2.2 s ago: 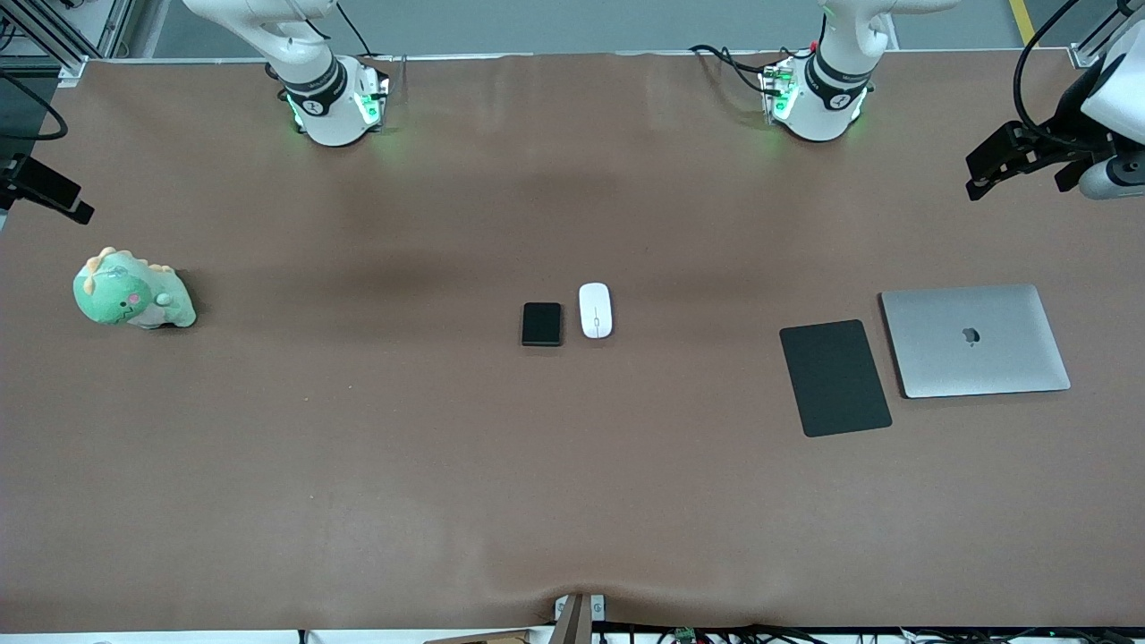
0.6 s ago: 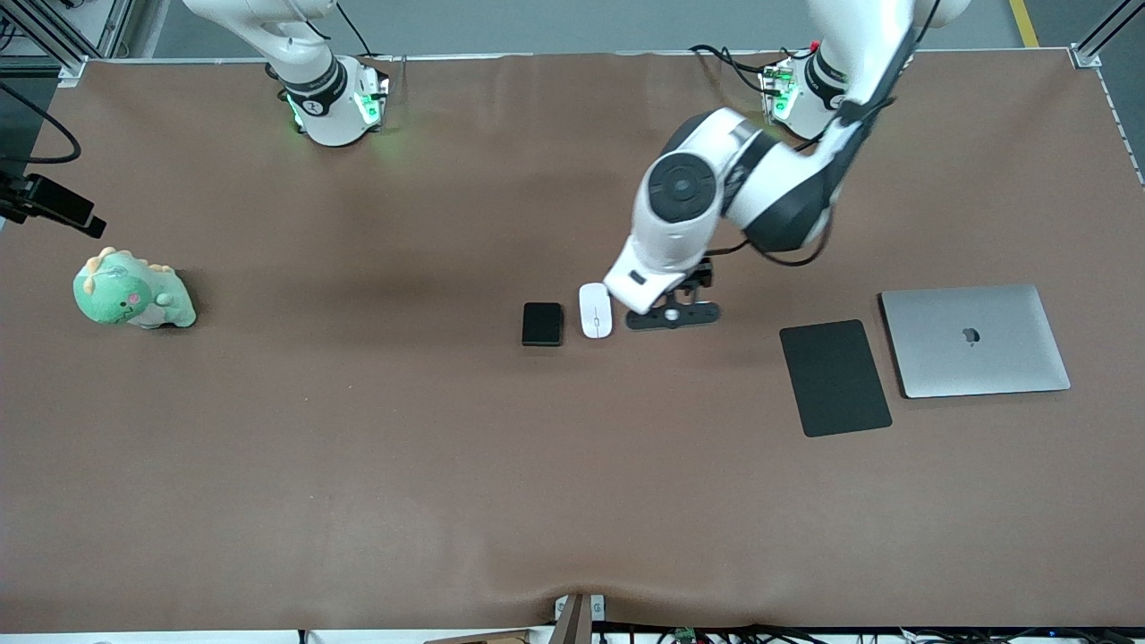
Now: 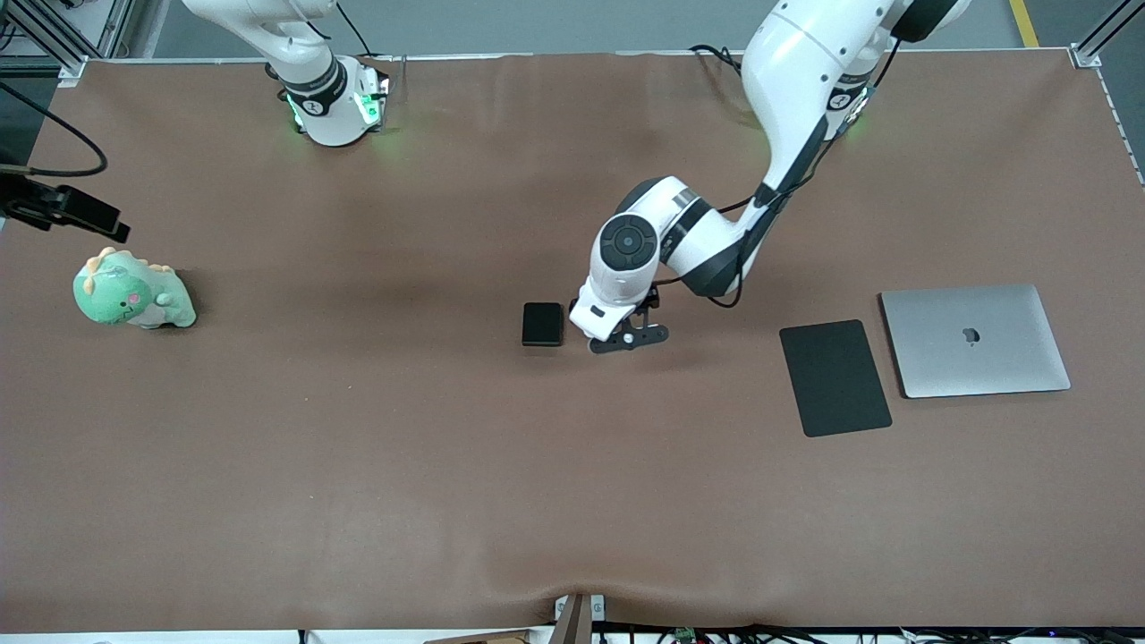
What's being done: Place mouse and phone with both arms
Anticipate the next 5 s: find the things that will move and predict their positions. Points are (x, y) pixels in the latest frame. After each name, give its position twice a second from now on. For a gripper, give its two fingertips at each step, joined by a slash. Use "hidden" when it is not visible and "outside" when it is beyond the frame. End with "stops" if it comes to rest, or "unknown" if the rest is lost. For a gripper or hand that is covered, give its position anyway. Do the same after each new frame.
white computer mouse: hidden hidden hidden hidden hidden (791, 362) (821, 367) (837, 372) stops
robot's left gripper: (588, 319)/(635, 310) (574, 312)/(617, 303) (577, 310)/(616, 302) (587, 315)/(615, 310) (670, 356)/(702, 351) (786, 366)/(819, 363) (824, 371)/(856, 366) (829, 374)/(859, 368) (819, 378)/(851, 373) (824, 391)/(876, 384) (912, 310)/(983, 294)
robot's right gripper: (56, 224)/(126, 236) (126, 254)/(194, 259) (189, 270)/(255, 269) (248, 286)/(308, 283) (320, 288)/(379, 287) (392, 296)/(450, 299) (460, 308)/(513, 310) (502, 320)/(550, 321) (508, 330)/(554, 331) (513, 327)/(558, 328) (525, 322)/(568, 323)

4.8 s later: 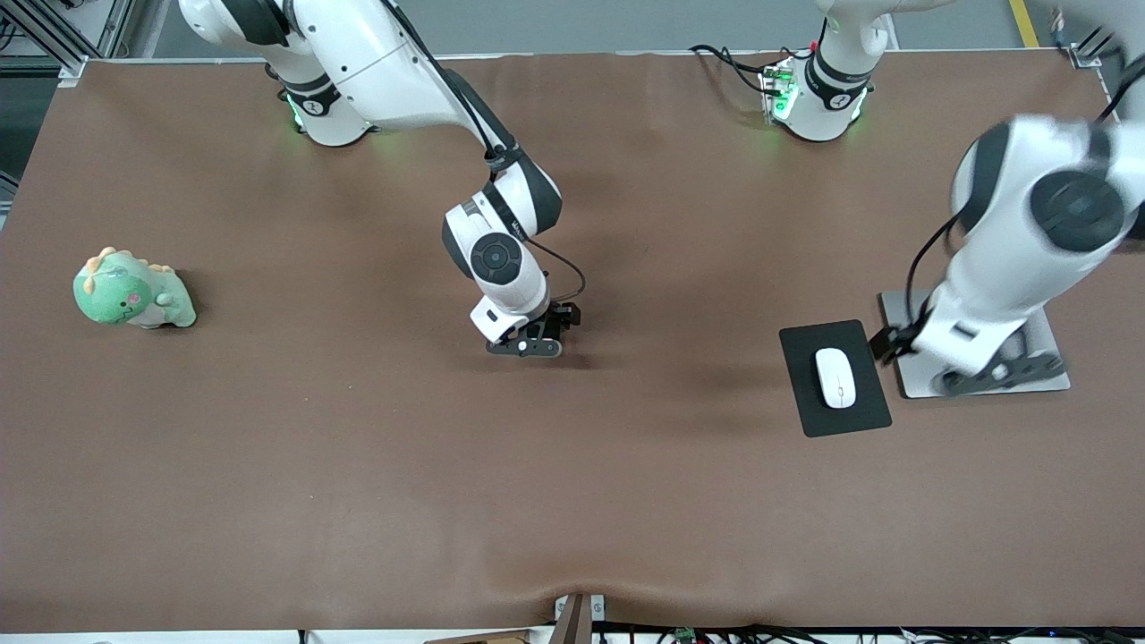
small black phone: (542, 324) (542, 324) (531, 328) (463, 337) (395, 347) (330, 351) (270, 349) (240, 342) (243, 333) (247, 323) (249, 317)
robot's left gripper: (883, 363)/(947, 350) (949, 259)/(1031, 247) (999, 218)/(1084, 211) (991, 209)/(1075, 203) (998, 202)/(1083, 195) (1003, 185)/(1089, 180) stops
robot's right gripper: (521, 323)/(566, 324) (529, 321)/(565, 322) (514, 321)/(552, 323) (448, 332)/(487, 341) (379, 343)/(419, 352) (312, 344)/(352, 350) (251, 346)/(290, 349) (208, 339)/(245, 340) (221, 317)/(256, 319) (225, 312)/(263, 314) (203, 336)/(247, 335)

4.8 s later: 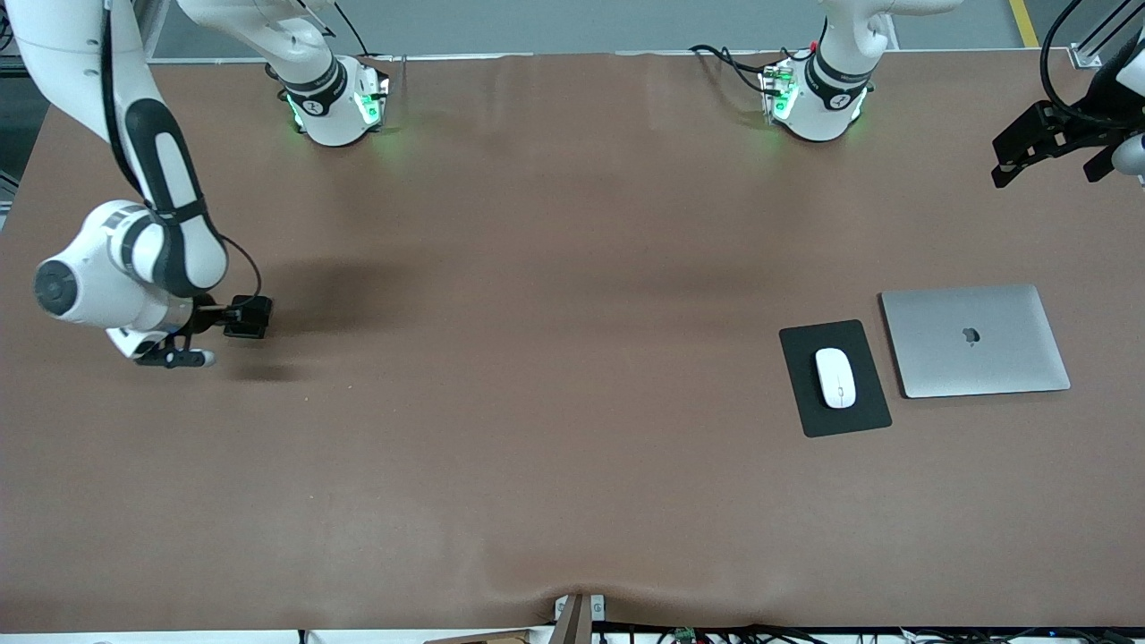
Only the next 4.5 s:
robot's right gripper: (221, 319)/(263, 319) (168, 360)/(217, 356) (105, 351)/(162, 343) (45, 328)/(105, 320) outside/(51, 268) outside/(19, 222) outside/(57, 210) (8, 203)/(86, 195) (10, 193)/(86, 185) (7, 193)/(83, 187)

